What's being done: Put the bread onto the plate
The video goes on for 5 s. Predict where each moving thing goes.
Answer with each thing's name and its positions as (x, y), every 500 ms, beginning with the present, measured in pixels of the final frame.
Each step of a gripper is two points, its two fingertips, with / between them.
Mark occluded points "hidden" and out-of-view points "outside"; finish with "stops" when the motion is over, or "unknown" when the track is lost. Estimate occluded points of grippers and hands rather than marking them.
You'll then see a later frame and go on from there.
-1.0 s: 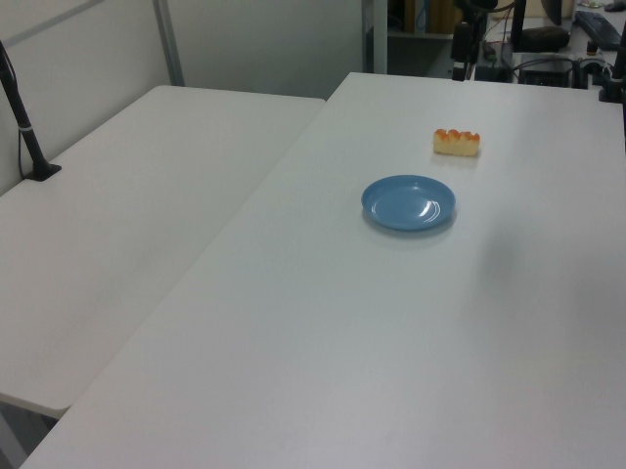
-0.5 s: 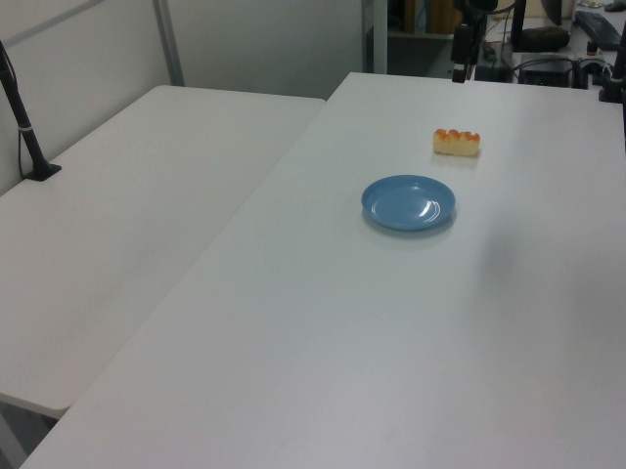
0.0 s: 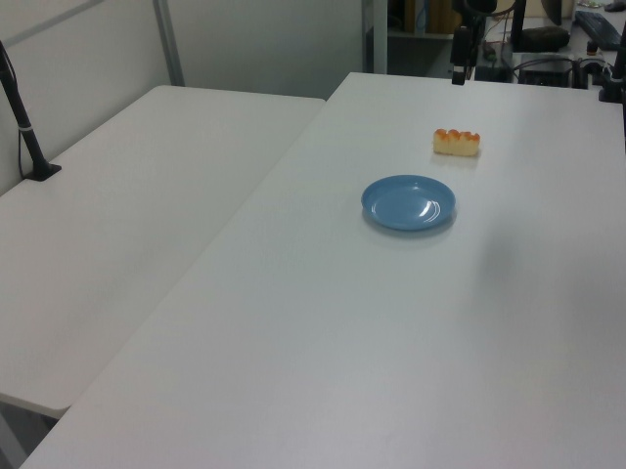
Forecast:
yellow bread with orange top: (457, 143) (457, 143) (457, 143) (457, 143) (457, 143) (456, 144) (448, 138) (424, 159) (405, 185) (400, 198) (401, 200)
gripper: (470, 67)/(459, 85) (478, 55)/(469, 76) (495, 46)/(492, 67) (475, 88)/(467, 108) (458, 122)/(445, 136) (461, 132)/(452, 147) (453, 136)/(449, 142) (427, 150)/(422, 156) (406, 187)/(400, 194) (406, 190)/(396, 204) (425, 153)/(404, 170)

